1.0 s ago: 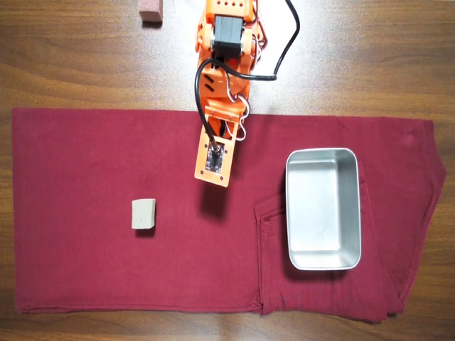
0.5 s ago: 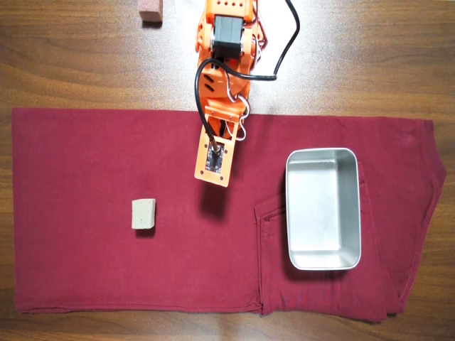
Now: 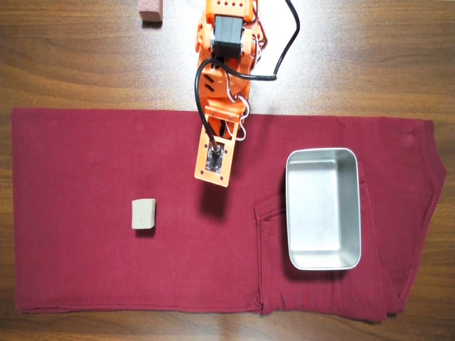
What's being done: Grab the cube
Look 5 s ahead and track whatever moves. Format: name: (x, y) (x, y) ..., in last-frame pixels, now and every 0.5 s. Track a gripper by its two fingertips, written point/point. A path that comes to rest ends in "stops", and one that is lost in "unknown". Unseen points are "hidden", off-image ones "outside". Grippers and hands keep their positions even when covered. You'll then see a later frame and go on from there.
beige cube: (144, 214) (144, 214) hidden hidden hidden (202, 298) hidden hidden (301, 180) stops
orange robot gripper: (213, 163)/(220, 164) (213, 163)/(220, 164) (176, 181)/(197, 191) (139, 198)/(175, 219) (131, 210)/(152, 222) (215, 279)/(244, 280) (323, 208)/(352, 201) (302, 204)/(333, 198) (236, 199)/(247, 198) (217, 171)/(223, 171) (215, 164)/(222, 165)

